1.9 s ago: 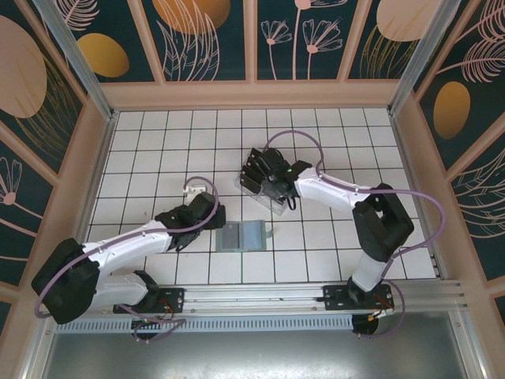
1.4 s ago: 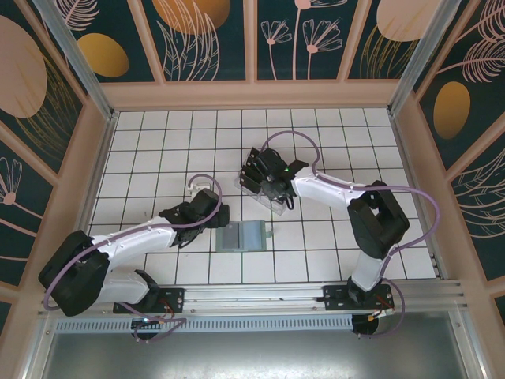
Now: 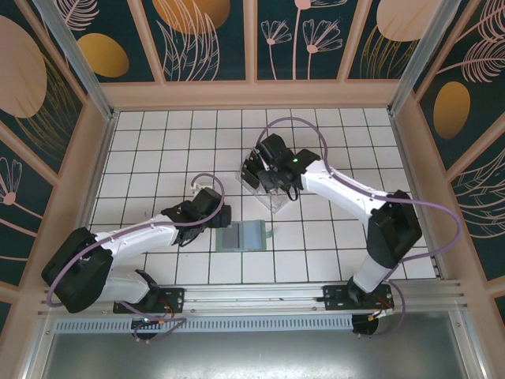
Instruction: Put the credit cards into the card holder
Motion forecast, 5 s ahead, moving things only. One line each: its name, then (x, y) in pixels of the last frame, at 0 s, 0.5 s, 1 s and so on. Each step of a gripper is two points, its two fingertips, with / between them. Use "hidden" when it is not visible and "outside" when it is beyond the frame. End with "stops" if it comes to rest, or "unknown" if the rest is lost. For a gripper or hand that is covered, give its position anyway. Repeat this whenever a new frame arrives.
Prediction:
black credit card: (265, 178) (250, 208) (249, 217) (248, 224) (245, 228) (244, 229) (243, 231) (243, 232) (244, 235) stops
robot's left gripper: (197, 210)/(224, 211) (196, 214)/(224, 215) (196, 227)/(224, 231) (195, 230)/(222, 232) stops
robot's right gripper: (271, 177)/(271, 177) (256, 205)/(256, 205) (256, 222)/(256, 222) (256, 222)/(256, 222) (252, 226)/(252, 226) (250, 227)/(250, 227) (251, 229)/(251, 229) (250, 231)/(250, 231) (251, 234)/(251, 234) stops

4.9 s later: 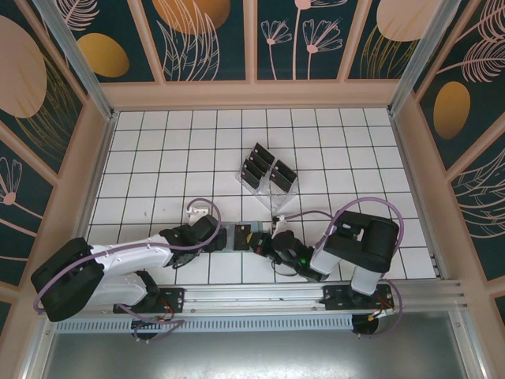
robot's left gripper: (192, 233)/(220, 234) (193, 233)/(220, 233) (193, 233)/(220, 233) (193, 233)/(220, 233) (193, 233)/(220, 233) (193, 232)/(220, 232) (185, 228)/(214, 227) (182, 232)/(210, 231) (184, 234)/(212, 233) stops
robot's right gripper: (250, 236)/(250, 236) (248, 235)/(249, 235) (249, 234)/(249, 234) (249, 234)/(249, 234) (246, 234)/(246, 234) (241, 230)/(247, 232) (242, 223)/(249, 224) (245, 229)/(251, 230) (246, 227)/(252, 227) (247, 229)/(252, 229) (248, 231)/(253, 232)

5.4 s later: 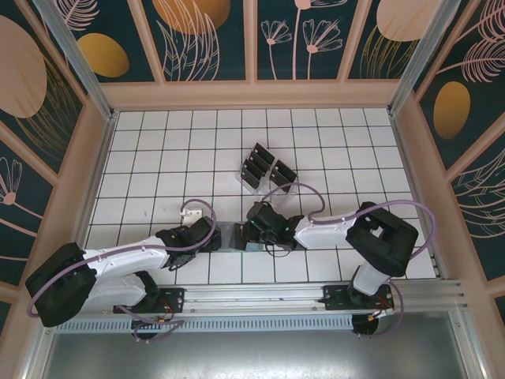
black credit card: (239, 237) (237, 236) (235, 237) (235, 237) (236, 237) (235, 237) (231, 238) (226, 239) (232, 236) (242, 231) (245, 230)
pale green card holder wallet: (238, 237) (237, 237) (236, 237) (236, 238) (236, 238) (236, 238) (235, 239) (232, 240) (239, 237) (249, 232) (252, 231)
robot's right gripper: (246, 231)/(251, 231) (246, 230)/(248, 230) (242, 230)/(244, 230) (237, 229)/(243, 230) (240, 228)/(246, 228) (242, 232)/(247, 232) (238, 233)/(240, 233) (225, 235)/(234, 235) (239, 237)/(248, 238) (254, 229)/(262, 230) (250, 228)/(256, 228)

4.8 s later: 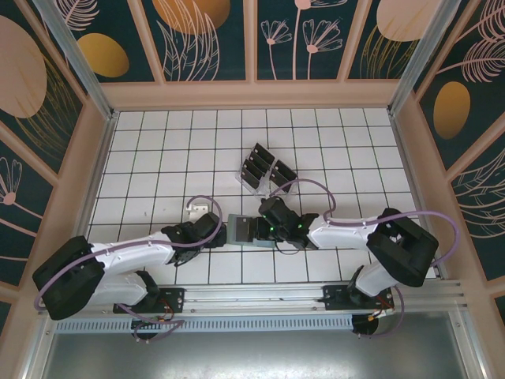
black credit card: (245, 230) (244, 230) (239, 229) stops
pale green card holder wallet: (252, 231) (251, 231) (247, 231) (245, 230) (243, 230) (241, 230) (244, 229) stops
robot's left gripper: (192, 230)/(219, 230) (195, 229)/(223, 230) (196, 231)/(223, 232) (196, 231)/(223, 231) (192, 222)/(220, 221) (190, 223)/(218, 225) (192, 220)/(220, 223) (192, 211)/(220, 212) (193, 211)/(221, 213) (190, 218)/(217, 220) (190, 220)/(217, 221)
robot's right gripper: (252, 228)/(258, 228) (251, 231)/(257, 231) (248, 230)/(250, 230) (239, 231)/(242, 231) (241, 227)/(245, 227) (251, 233)/(253, 233) (254, 231)/(256, 231) (249, 227)/(256, 227) (244, 226)/(250, 226) (241, 226)/(246, 226) (240, 227)/(246, 228)

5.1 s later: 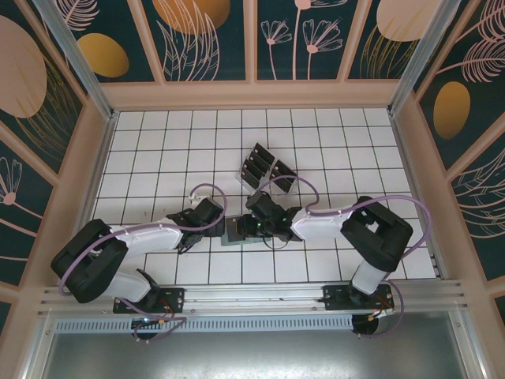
robot's left gripper: (190, 220)/(217, 221) (191, 220)/(218, 221) (191, 220)/(218, 221) (191, 220)/(218, 221) (191, 220)/(218, 221) (191, 220)/(218, 221) (188, 220)/(215, 220) (182, 217)/(210, 215) (181, 220)/(209, 217) (180, 224)/(208, 221) (181, 224)/(209, 222)
robot's right gripper: (240, 227)/(245, 228) (237, 229)/(241, 229) (235, 224)/(242, 224) (237, 227)/(245, 227) (237, 228)/(245, 228) (235, 228)/(243, 229) (233, 229)/(242, 229) (237, 217)/(247, 217) (239, 226)/(247, 225) (235, 231)/(242, 230) (234, 233)/(240, 232)

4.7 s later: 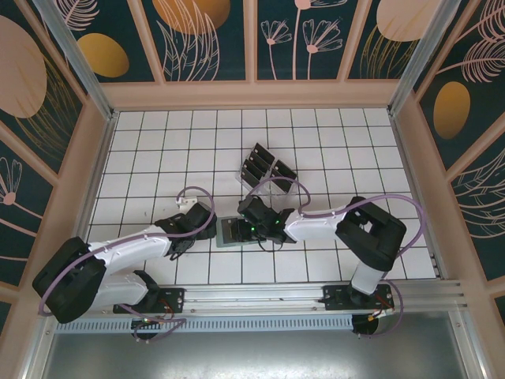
robot's left gripper: (180, 224)/(208, 222) (181, 224)/(209, 222) (182, 224)/(209, 222) (183, 222)/(211, 220) (187, 223)/(214, 221) (188, 223)/(216, 222) (197, 224)/(224, 224) (200, 228)/(226, 229) stops
robot's right gripper: (235, 232)/(241, 231) (231, 233)/(239, 232) (227, 233)/(236, 232) (237, 221)/(247, 220) (241, 215)/(252, 213) (247, 221)/(257, 219) (239, 221)/(248, 220) (238, 222)/(247, 223) (238, 221)/(247, 222) (241, 221)/(250, 221) (242, 220)/(252, 219)

